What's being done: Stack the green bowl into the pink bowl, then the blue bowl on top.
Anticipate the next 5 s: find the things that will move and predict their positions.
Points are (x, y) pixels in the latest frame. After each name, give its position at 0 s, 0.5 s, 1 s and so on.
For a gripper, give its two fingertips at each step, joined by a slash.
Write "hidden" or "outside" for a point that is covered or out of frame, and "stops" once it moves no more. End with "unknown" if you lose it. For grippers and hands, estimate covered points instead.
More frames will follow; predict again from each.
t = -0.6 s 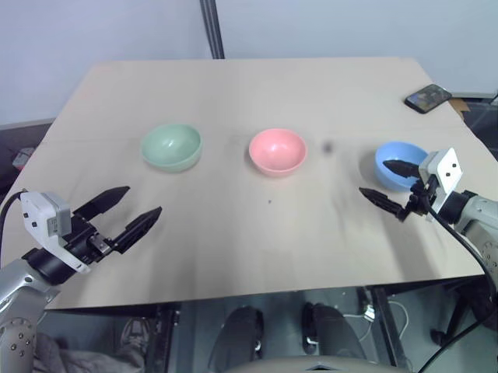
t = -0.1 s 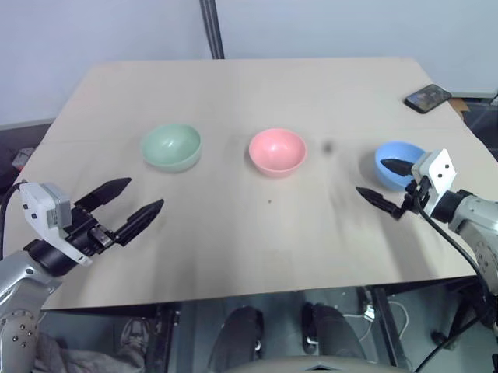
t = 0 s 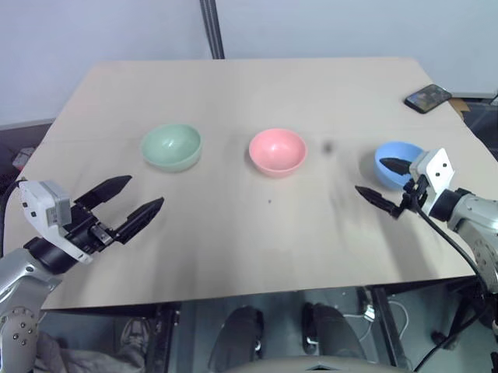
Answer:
pink bowl: (278, 152) (275, 151) (272, 150) (284, 174) (288, 193) (285, 194) stops
green bowl: (171, 148) (168, 148) (165, 149) (165, 149) (166, 149) (168, 148) (170, 147) (265, 145) (279, 170) (284, 190) (284, 190)
blue bowl: (403, 166) (403, 165) (402, 164) (401, 163) (400, 163) (405, 164) (405, 164) (403, 165) (400, 164) (401, 164) (357, 169)
left gripper: (132, 176)/(164, 198) (139, 186)/(169, 211) (146, 196)/(174, 224) (148, 194)/(176, 220) (153, 179)/(183, 200) (153, 154)/(182, 163) (166, 142)/(195, 162) (263, 159)/(275, 178) (249, 169)/(261, 189) (222, 166)/(233, 190) (214, 167)/(228, 193)
right gripper: (379, 160)/(355, 186) (329, 156)/(315, 180) (279, 152)/(275, 174) (287, 192)/(285, 203) (300, 200)/(297, 217) (328, 159)/(311, 194) (341, 157)/(320, 190) (381, 152)/(352, 177) (391, 156)/(363, 179) (390, 164)/(365, 183) (348, 173)/(332, 194)

